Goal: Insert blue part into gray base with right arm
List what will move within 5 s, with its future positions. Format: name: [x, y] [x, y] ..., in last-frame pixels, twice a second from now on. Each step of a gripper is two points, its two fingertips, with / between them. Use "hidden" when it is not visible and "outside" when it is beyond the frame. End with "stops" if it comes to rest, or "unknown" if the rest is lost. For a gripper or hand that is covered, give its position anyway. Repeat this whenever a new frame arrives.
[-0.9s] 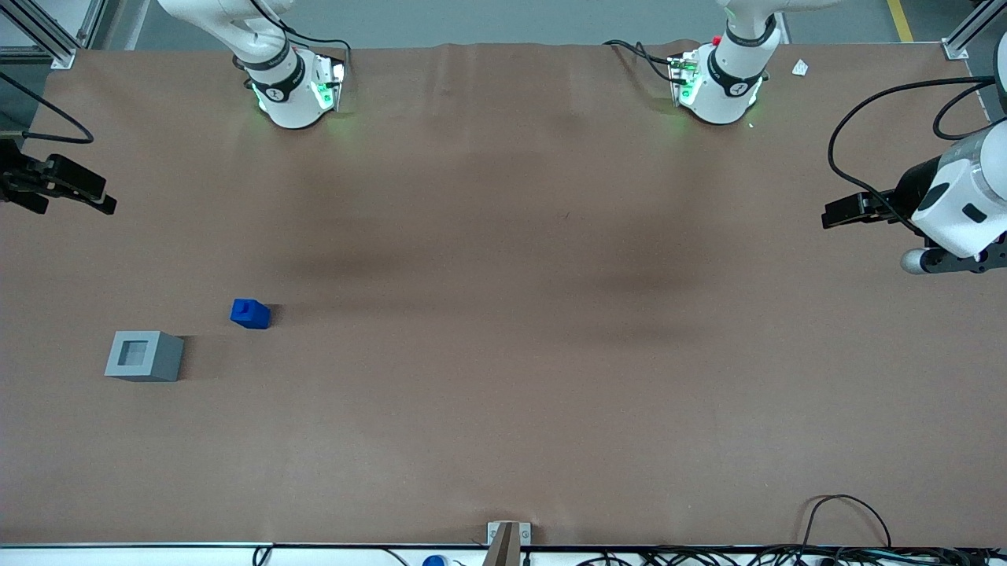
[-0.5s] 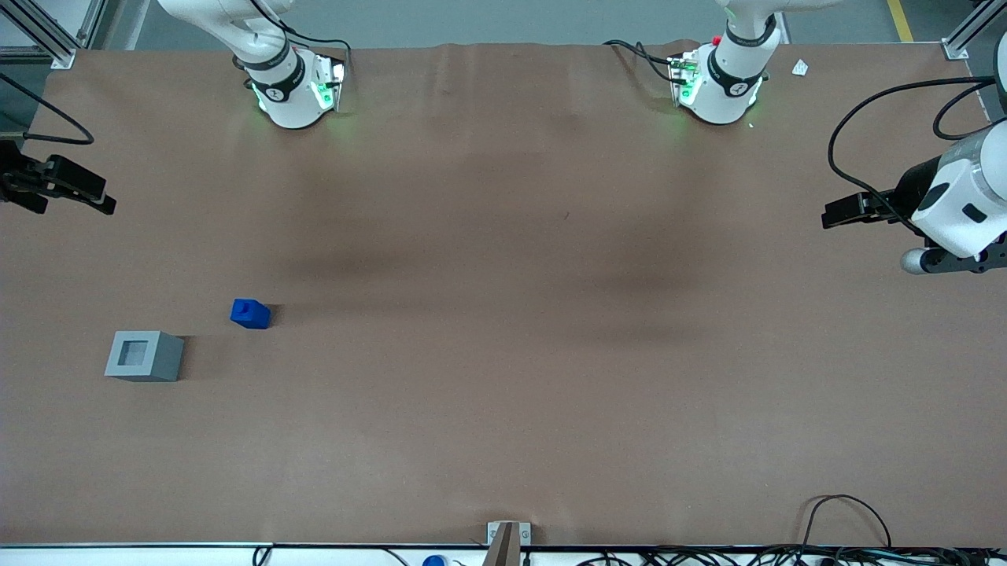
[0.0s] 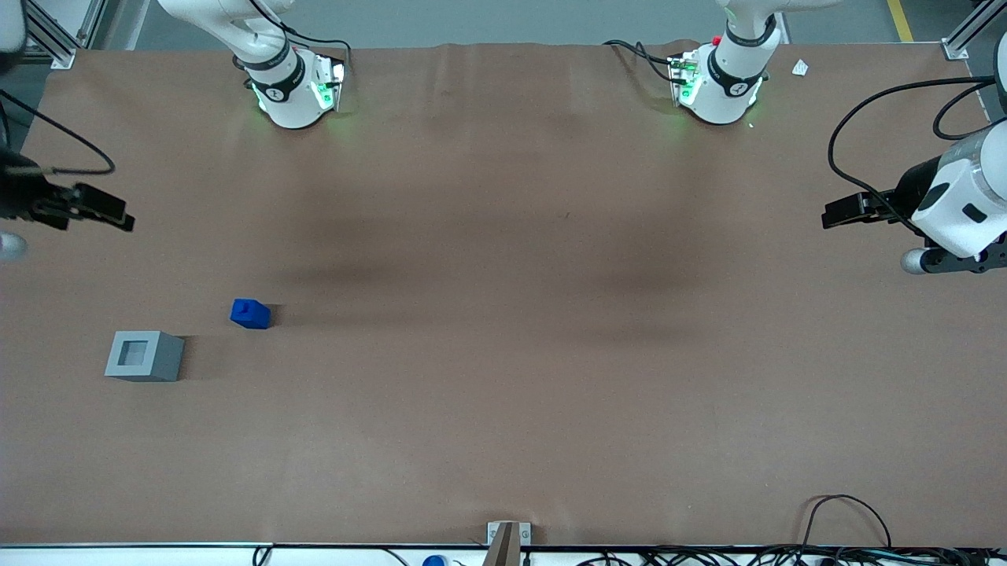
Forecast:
blue block part: [250, 314] [250, 314] [250, 314] [250, 314] [250, 314] [250, 314] [216, 327] [137, 343] [114, 347] stops
gripper: [70, 223]/[129, 223] [149, 283]/[195, 284] [191, 306]/[230, 308] [219, 317]/[252, 318] [227, 315]/[258, 317] [236, 314]/[262, 315] [213, 325]/[236, 326] [115, 346]/[140, 350] [82, 342]/[107, 344] [94, 347]/[118, 349] [101, 351]/[125, 353]

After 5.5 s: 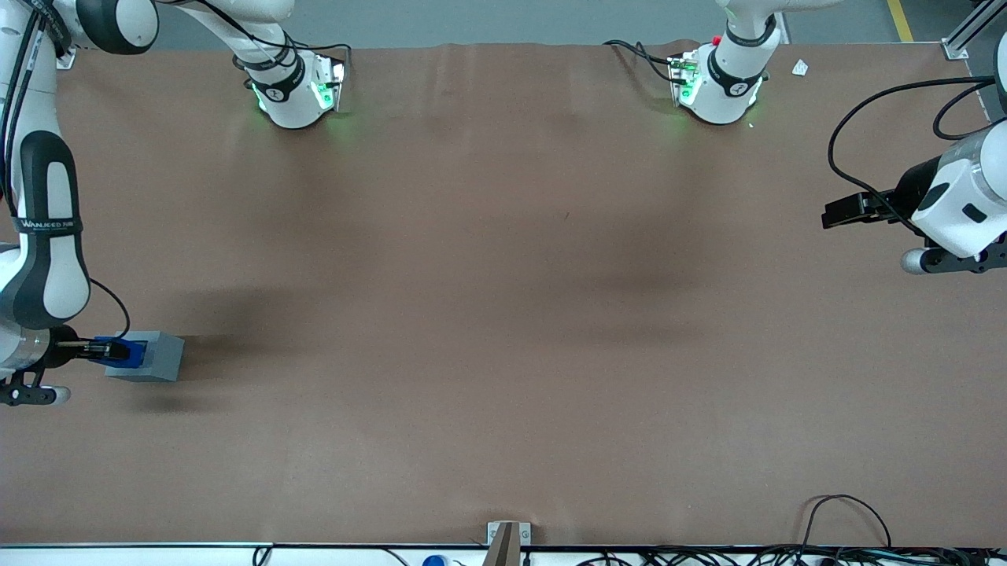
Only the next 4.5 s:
gripper: [105, 353]/[129, 354] [107, 355]/[131, 356] [110, 352]/[134, 353] [111, 349]/[134, 350] [114, 349]/[137, 350] [99, 352]/[142, 354] [67, 354]/[117, 356] [76, 306]/[133, 309] [72, 232]/[133, 231] [74, 196]/[135, 192]

